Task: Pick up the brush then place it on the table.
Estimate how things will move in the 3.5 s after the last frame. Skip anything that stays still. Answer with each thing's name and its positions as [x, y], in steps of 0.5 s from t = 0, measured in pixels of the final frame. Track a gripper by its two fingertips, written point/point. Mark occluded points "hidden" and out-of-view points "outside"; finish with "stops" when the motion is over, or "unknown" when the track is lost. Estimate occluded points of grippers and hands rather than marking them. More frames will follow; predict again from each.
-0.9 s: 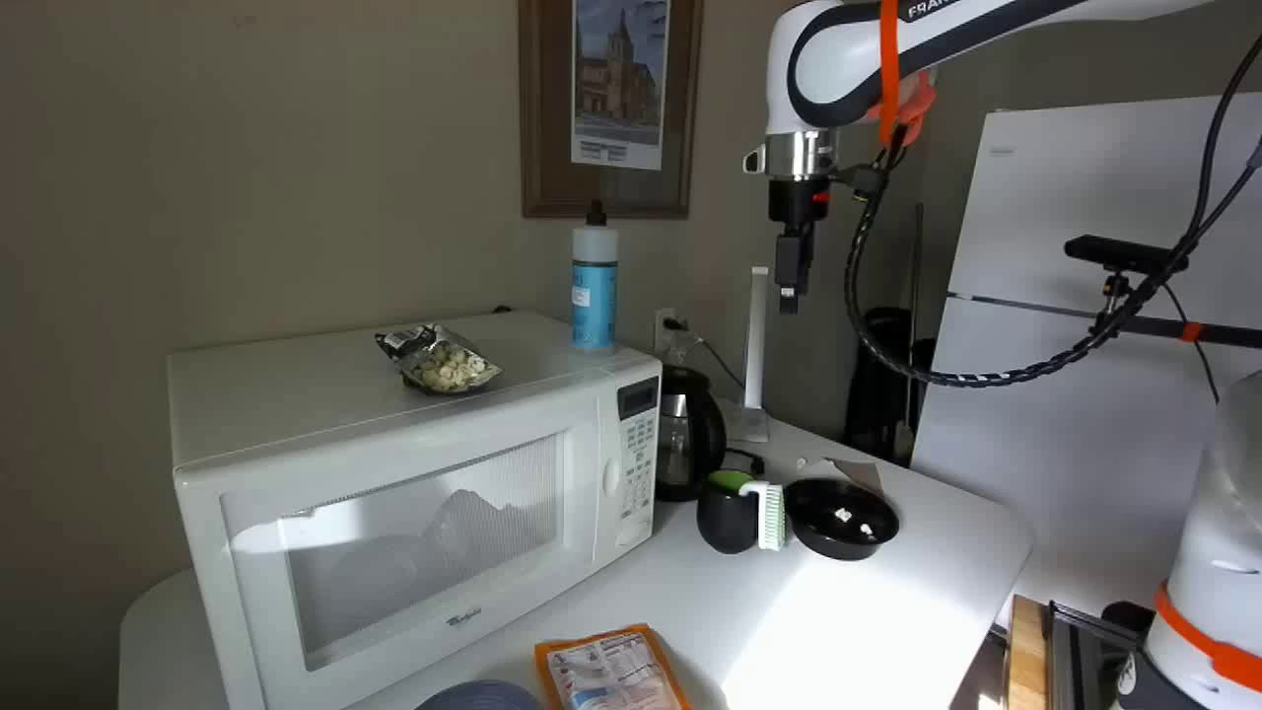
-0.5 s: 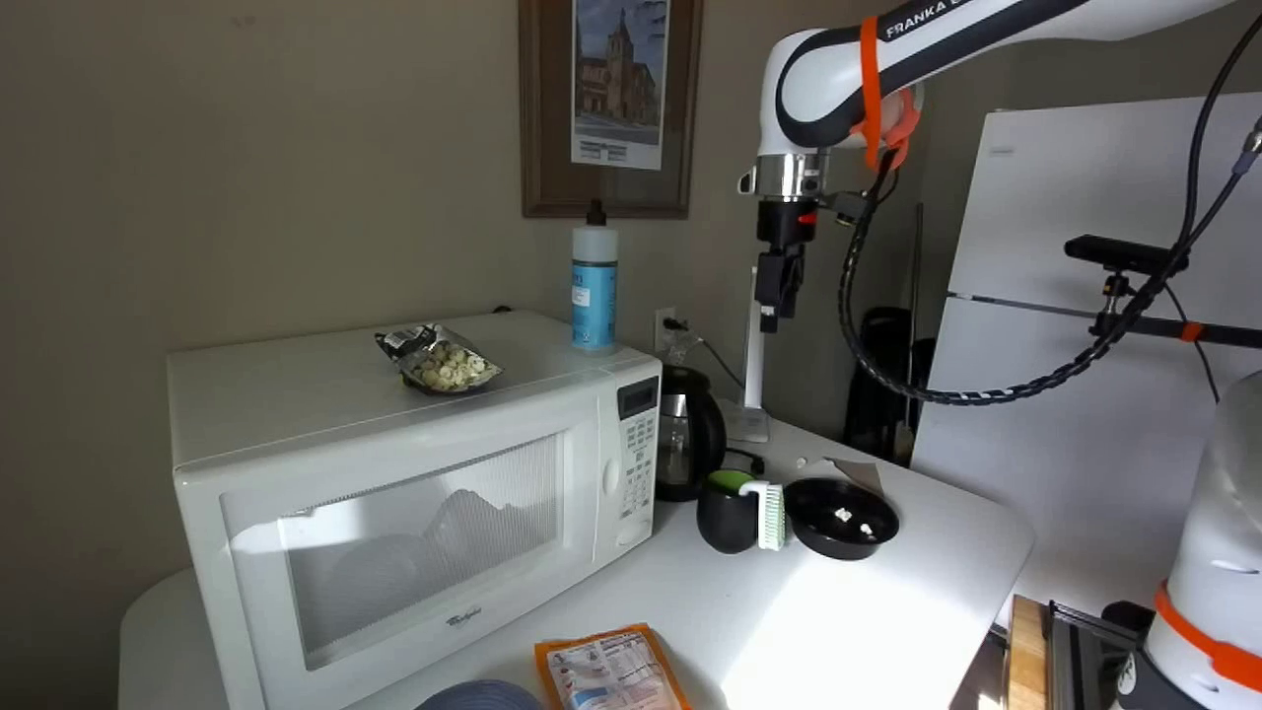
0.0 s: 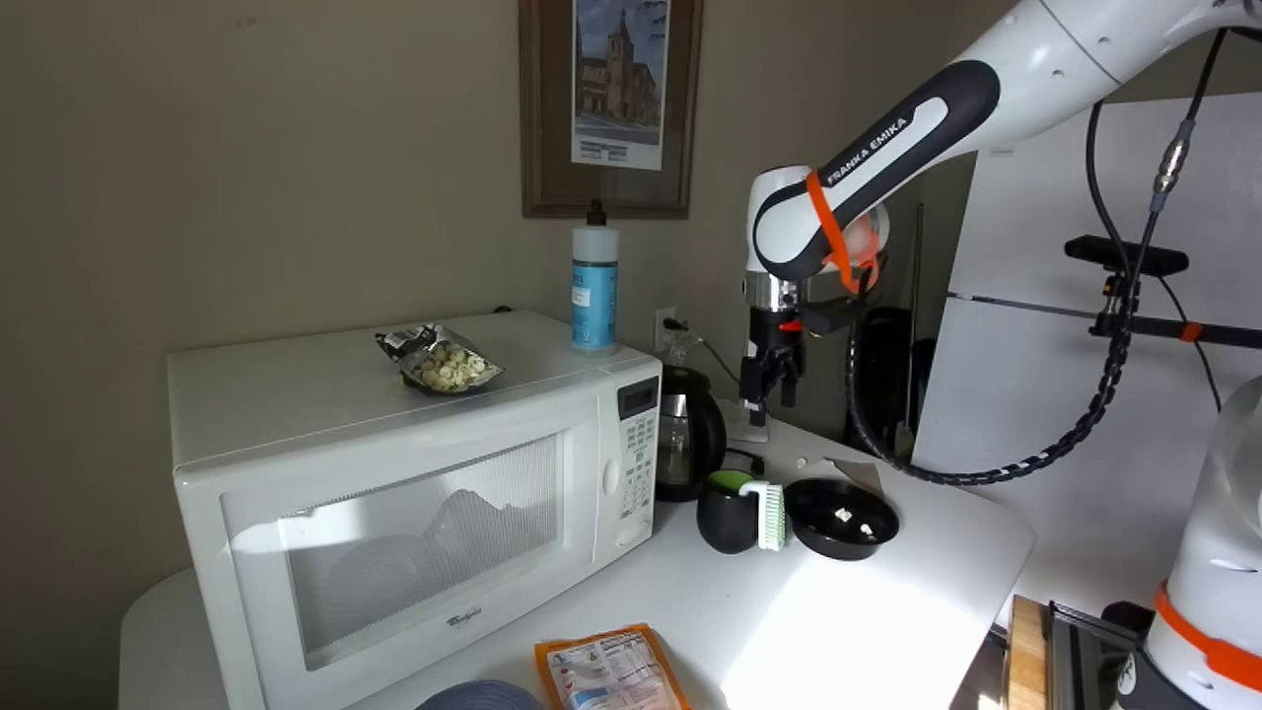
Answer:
white and green brush: [765, 515] [765, 515] [765, 515] [765, 515] [767, 514] [770, 496] [786, 506] [810, 574]
gripper: [786, 404]/[758, 421] [804, 461]/[777, 483] [786, 469]/[766, 489] [775, 475]/[760, 492] [771, 483]/[764, 492] [768, 472]/[764, 478] [773, 407]/[771, 411] [766, 397]/[766, 397]

